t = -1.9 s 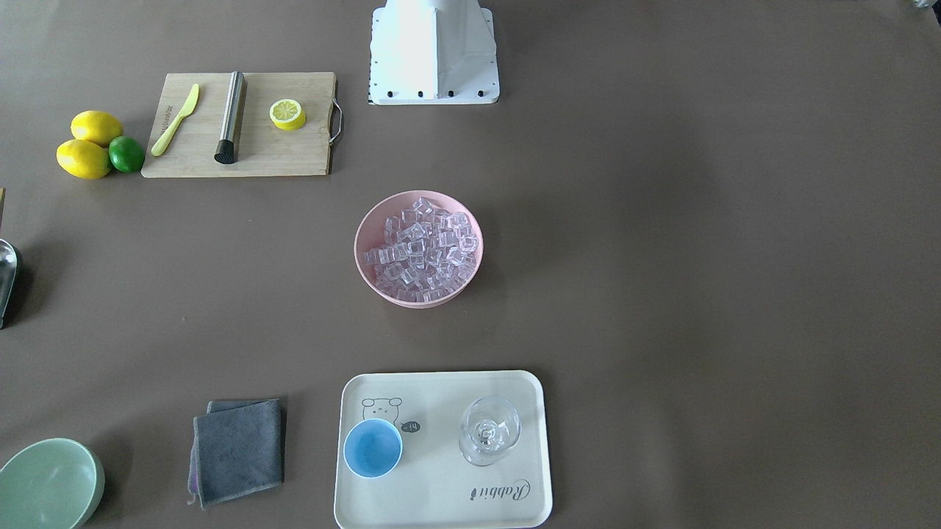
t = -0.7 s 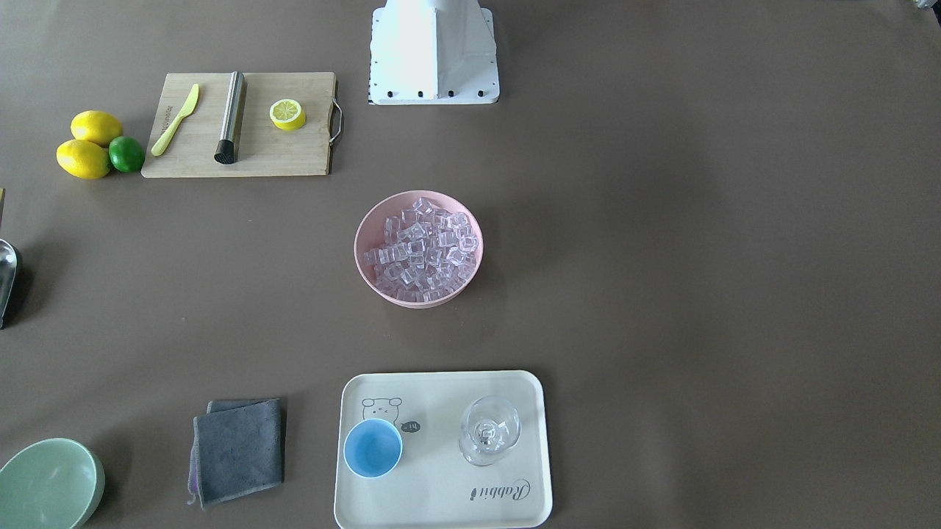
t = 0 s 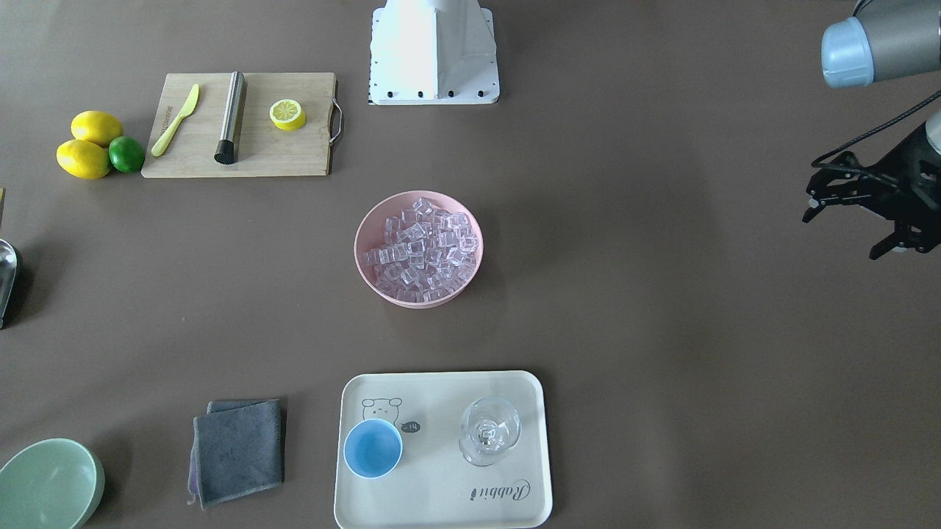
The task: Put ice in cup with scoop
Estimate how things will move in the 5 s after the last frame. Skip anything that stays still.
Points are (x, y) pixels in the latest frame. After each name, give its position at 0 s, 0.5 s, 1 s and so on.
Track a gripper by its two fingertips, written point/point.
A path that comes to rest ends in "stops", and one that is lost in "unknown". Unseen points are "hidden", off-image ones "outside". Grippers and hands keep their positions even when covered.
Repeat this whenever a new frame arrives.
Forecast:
right gripper: (804, 220)/(872, 257) (734, 208)/(782, 250) (664, 195)/(693, 244) (610, 194)/(626, 244) (565, 200)/(573, 249) (528, 207)/(531, 254) (519, 215)/(522, 263) (495, 230)/(501, 279) (487, 231)/(493, 281) (482, 229)/(488, 279) (480, 227)/(485, 277)

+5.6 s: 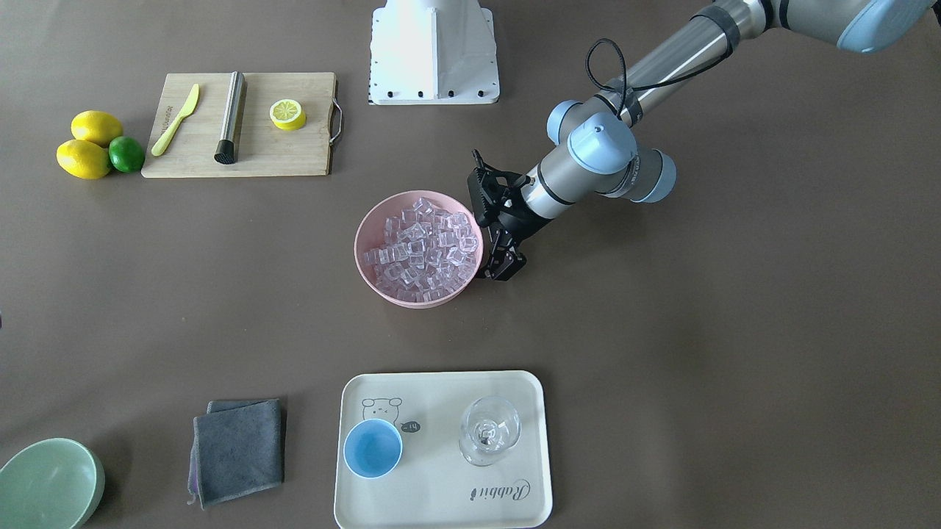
metal scoop: hidden hidden (112, 234) (184, 217) (256, 200) (303, 193) (320, 196) (337, 201) (343, 210) (348, 219) (356, 228)
left gripper: outside outside (52, 192)/(40, 205) (130, 177)/(118, 189) (208, 161)/(196, 173) (258, 153)/(246, 165) (279, 155)/(266, 166) (299, 157)/(285, 168) (308, 167)/(293, 179) (316, 178)/(302, 189) (321, 190)/(308, 202)

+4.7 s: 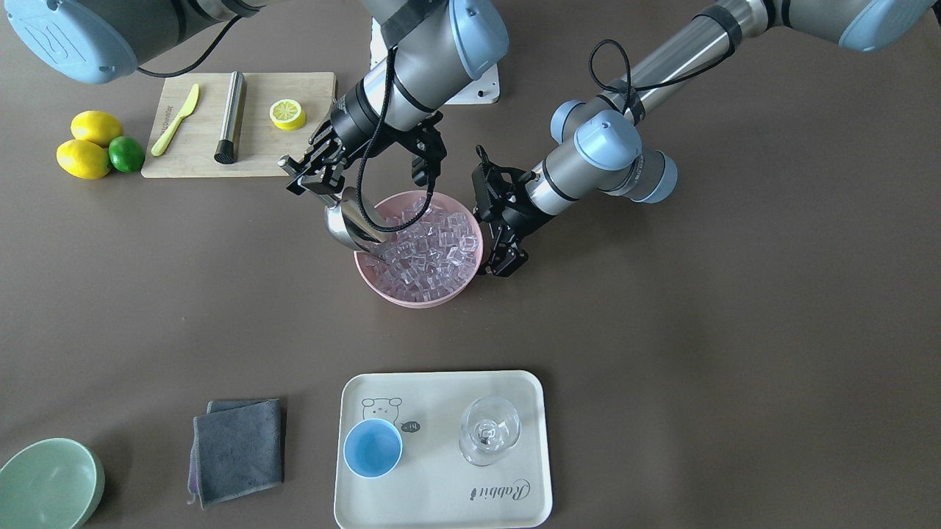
metal scoop: (350, 222) (358, 230) (367, 238) (368, 240) (369, 241) (370, 242) (373, 242) (375, 241) (378, 241) (374, 237) (370, 232)
clear ice cube: (422, 207) (421, 204) (421, 200) (419, 194) (418, 187) (416, 180) stops
clear ice cube: (457, 257) (457, 257) (456, 257) (456, 258) (457, 260) (457, 261) (470, 284) (483, 308) (496, 332) (502, 344) (509, 356)
clear ice cube: (429, 275) (429, 274) (428, 273) (427, 274) (427, 274) (426, 275) (427, 278) (428, 281) (429, 284) (433, 296) (437, 308)
left gripper: (319, 181)/(304, 193) (323, 194)/(309, 206) (326, 207)/(314, 220) (324, 212)/(313, 224) (322, 215)/(312, 228) (319, 219)/(310, 231) (319, 218)/(311, 231) (319, 218)/(312, 231) (319, 217)/(313, 231) (315, 213)/(308, 227) (310, 209)/(303, 223)

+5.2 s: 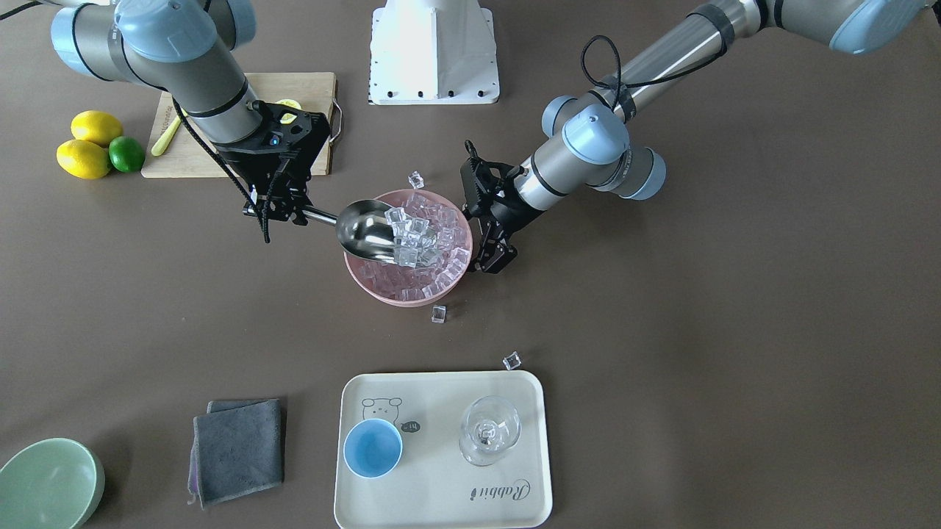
metal scoop: (369, 231) (346, 250) (325, 276) (311, 349) (302, 404) (306, 408) (310, 413) (310, 411) (307, 406) (304, 401) (243, 379)
cluster of clear ice cubes: (416, 240) (387, 266) (359, 298) (342, 372) (331, 428) (335, 433) (339, 437) (351, 442) (366, 447) (382, 451) (382, 451)
left gripper: (309, 207)/(301, 222) (290, 218)/(281, 233) (272, 236)/(261, 251) (261, 297)/(249, 310) (253, 344)/(240, 356) (256, 356)/(242, 369) (258, 367)/(243, 382) (261, 370)/(246, 385) (264, 366)/(249, 382) (267, 363)/(253, 379) (202, 331)/(188, 345)
right gripper: (465, 216)/(470, 269) (466, 217)/(471, 269) (470, 215)/(475, 267) (488, 200)/(499, 251) (523, 195)/(543, 244) (604, 218)/(641, 259) (684, 241)/(739, 273) outside outside outside outside

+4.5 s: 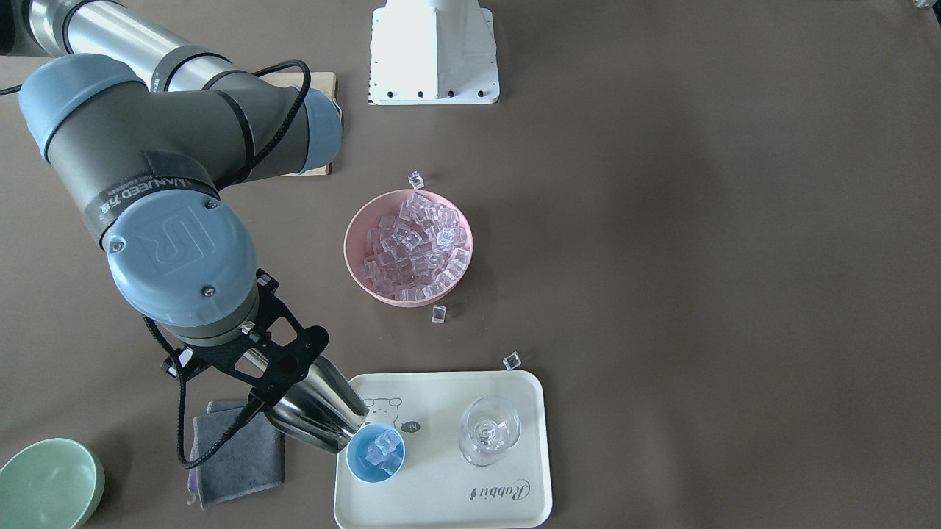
metal scoop: (304, 401) (240, 378) (175, 356) (85, 324) (7, 297) hidden hidden hidden hidden hidden hidden
left gripper: (268, 363)/(253, 379) (199, 329)/(185, 343) (131, 295)/(117, 307) outside outside outside outside outside outside outside outside

